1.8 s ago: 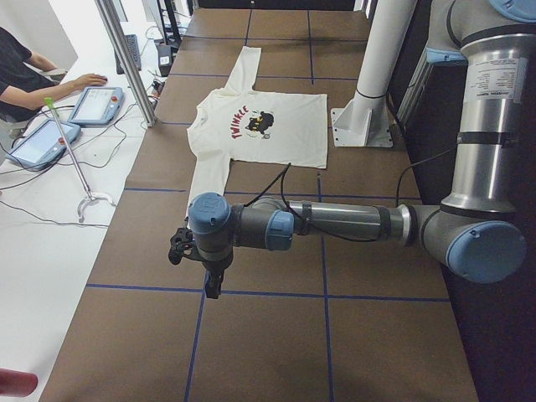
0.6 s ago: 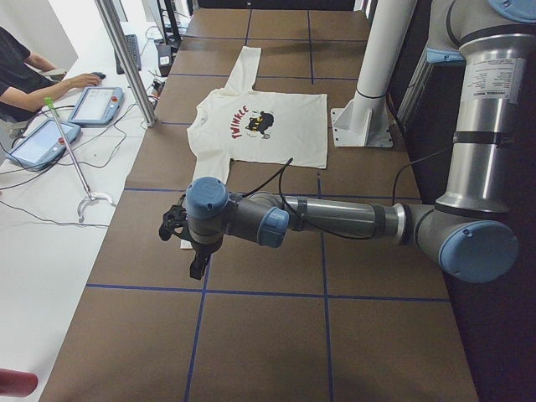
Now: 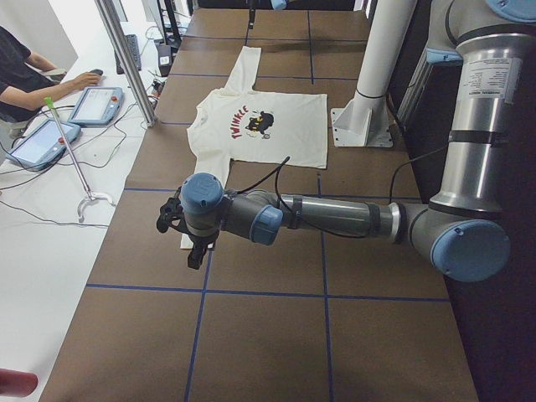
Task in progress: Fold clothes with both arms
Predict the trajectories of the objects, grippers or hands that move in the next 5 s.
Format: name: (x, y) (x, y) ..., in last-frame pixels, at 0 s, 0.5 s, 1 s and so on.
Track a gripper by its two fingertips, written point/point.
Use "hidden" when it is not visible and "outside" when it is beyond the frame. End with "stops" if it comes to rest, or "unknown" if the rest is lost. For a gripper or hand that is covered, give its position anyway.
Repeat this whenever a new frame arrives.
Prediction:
robot's right gripper: (251, 28)/(251, 22) (250, 44)/(250, 36) (251, 49)/(251, 42) (252, 51)/(252, 44) (253, 51)/(252, 45) (253, 51)/(253, 48) (253, 50)/(253, 50) (247, 46)/(247, 46) (227, 50)/(227, 50) (216, 65)/(216, 65) (235, 83)/(234, 83)

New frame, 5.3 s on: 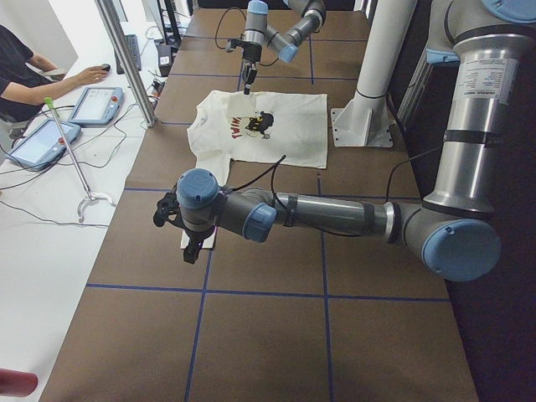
robot's left gripper: (195, 257)/(207, 230) (195, 257)/(207, 229) (195, 257)/(207, 230) (194, 256)/(206, 229) (189, 254)/(201, 227) (190, 239)/(198, 216) (192, 236)/(199, 215) (185, 245)/(191, 224) (185, 247)/(191, 227) (188, 250)/(194, 231) (189, 253)/(195, 235)
robot's right gripper: (249, 100)/(249, 100) (255, 111)/(255, 111) (266, 117)/(266, 117) (275, 129)/(272, 129) (276, 134)/(269, 131) (248, 104)/(247, 97) (231, 67)/(236, 59) (232, 55)/(235, 47) stops

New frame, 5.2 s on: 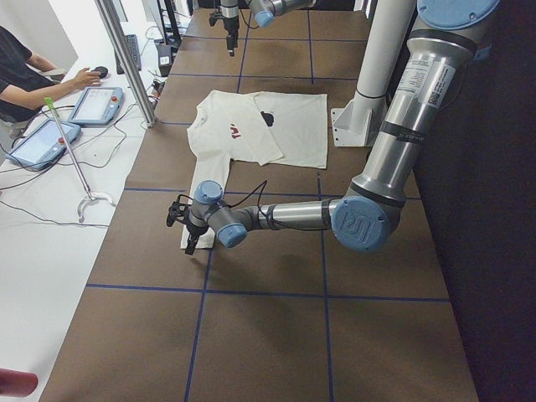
cream long-sleeve shirt: (250, 140) (250, 140) (250, 140) (250, 140) (250, 139) (250, 139) (251, 137) (252, 134) (256, 129) stops
robot's left gripper: (189, 253)/(195, 235) (192, 254)/(197, 236) (196, 253)/(201, 235) (195, 250)/(199, 234) (194, 239)/(196, 232) (193, 227)/(193, 227) (188, 199)/(188, 198) (195, 136)/(195, 135) (231, 86)/(231, 85) (252, 82)/(252, 81) (263, 89)/(263, 88)
robot's right gripper: (233, 57)/(236, 48) (233, 57)/(236, 48) (233, 57)/(236, 49) (233, 57)/(236, 49) (233, 57)/(236, 49) (234, 58)/(237, 49) (236, 53)/(239, 45) (243, 43)/(244, 34) stops

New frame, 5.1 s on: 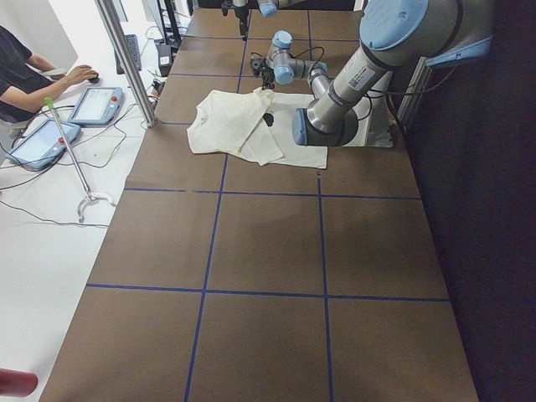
robot's left gripper: (264, 89)/(264, 88) (272, 90)/(269, 77) (260, 99)/(258, 83) (243, 116)/(245, 101) (243, 135)/(249, 120) (246, 135)/(253, 120) (247, 134)/(254, 119) (248, 134)/(254, 119) (248, 134)/(254, 118) (249, 133)/(255, 118) (270, 140)/(270, 123)
robot's right gripper: (245, 41)/(246, 32) (242, 41)/(243, 33) (244, 43)/(246, 35) (261, 54)/(264, 47) (283, 77)/(287, 70) (312, 89)/(315, 81) (319, 96)/(321, 87) (321, 99)/(322, 91) (322, 99)/(322, 95) (323, 97)/(323, 97) (319, 93)/(319, 93)

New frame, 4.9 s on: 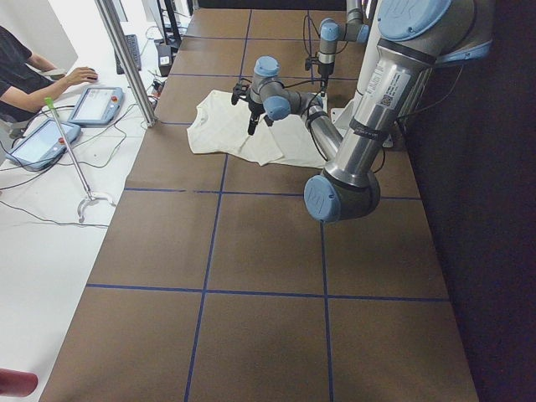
robot's left gripper: (264, 139)/(265, 122) (296, 152)/(293, 136) (312, 166)/(308, 153) (317, 170)/(313, 157) (323, 170)/(318, 158) (323, 169)/(319, 160) (322, 168)/(320, 163) (321, 165)/(321, 165) (323, 161)/(323, 161) (329, 151)/(329, 151) (345, 134)/(345, 134)
robot's right gripper: (320, 94)/(320, 94) (317, 92)/(317, 92) (315, 91)/(315, 91) (315, 91)/(315, 91) (315, 91)/(315, 91) (315, 91)/(315, 91) (315, 91)/(315, 91) (315, 91)/(315, 91) (314, 90)/(315, 90) (320, 82)/(320, 82) (335, 71)/(335, 71)

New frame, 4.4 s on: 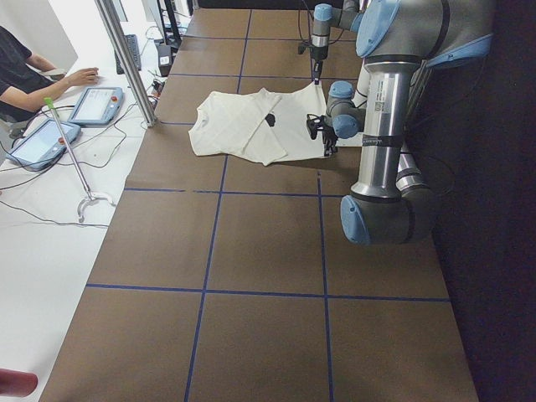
cream long-sleeve shirt: (260, 125) (265, 124) (270, 123) (274, 122) (269, 123) (262, 123) (257, 124) (254, 125) stops
robot's left gripper: (326, 156)/(326, 156) (340, 138)/(340, 138) (350, 131)/(350, 131) (325, 127)/(325, 127) (294, 132)/(294, 132) (280, 136)/(280, 136) (250, 143)/(250, 143) (230, 154)/(230, 154) (225, 157)/(225, 157) (224, 154)/(224, 153) (224, 155)/(224, 151)
robot's right gripper: (317, 85)/(317, 85) (330, 75)/(331, 74) (338, 67)/(339, 67) (321, 67)/(321, 67) (289, 66)/(289, 66) (266, 69)/(266, 69) (248, 74)/(249, 74) (238, 80)/(238, 80) (236, 83)/(236, 83) stops

